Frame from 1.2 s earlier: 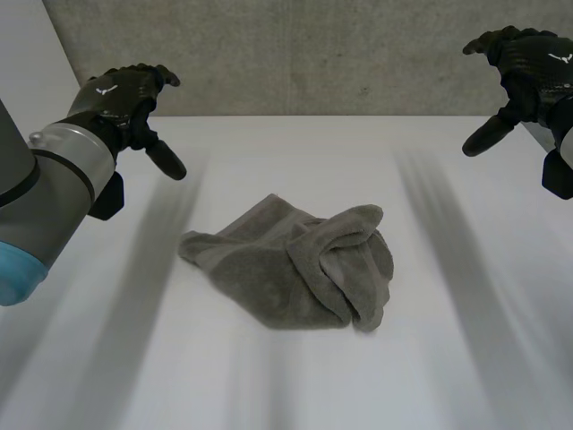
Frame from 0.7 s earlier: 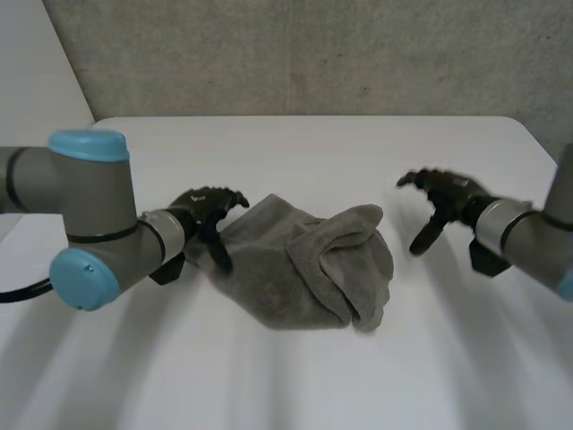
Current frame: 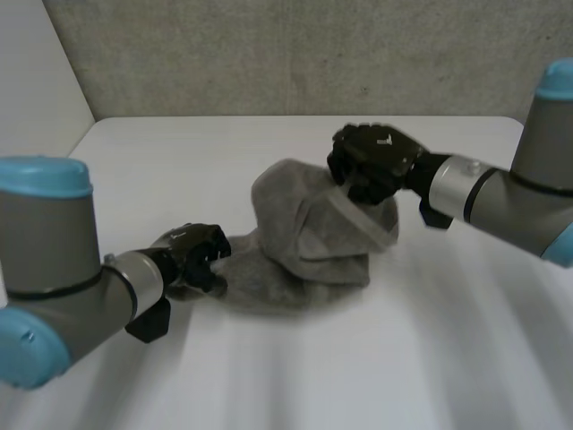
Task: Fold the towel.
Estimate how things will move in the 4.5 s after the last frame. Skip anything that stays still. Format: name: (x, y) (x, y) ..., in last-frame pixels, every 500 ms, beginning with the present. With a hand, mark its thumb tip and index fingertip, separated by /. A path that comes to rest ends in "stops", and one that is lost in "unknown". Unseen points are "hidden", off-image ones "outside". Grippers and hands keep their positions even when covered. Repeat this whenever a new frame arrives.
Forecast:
gray towel: (292, 241) (301, 271) (302, 280) (296, 271) (291, 276) (306, 279) (320, 277) (322, 280) (319, 280) (316, 279)
left hand: (220, 288)/(227, 254) (220, 270)/(235, 200) (267, 278)/(296, 210) (255, 246)/(273, 210) (218, 285)/(238, 226) (208, 317)/(234, 239) (230, 305)/(260, 236) (249, 287)/(276, 240) (245, 265)/(261, 242) (233, 256)/(249, 231)
right hand: (353, 194)/(338, 181) (387, 244)/(352, 183) (394, 288)/(373, 216) (387, 217)/(376, 186) (388, 227)/(375, 217) (445, 250)/(424, 228) (436, 252)/(400, 203) (387, 256)/(351, 214) (385, 254)/(359, 236) (391, 259)/(352, 222)

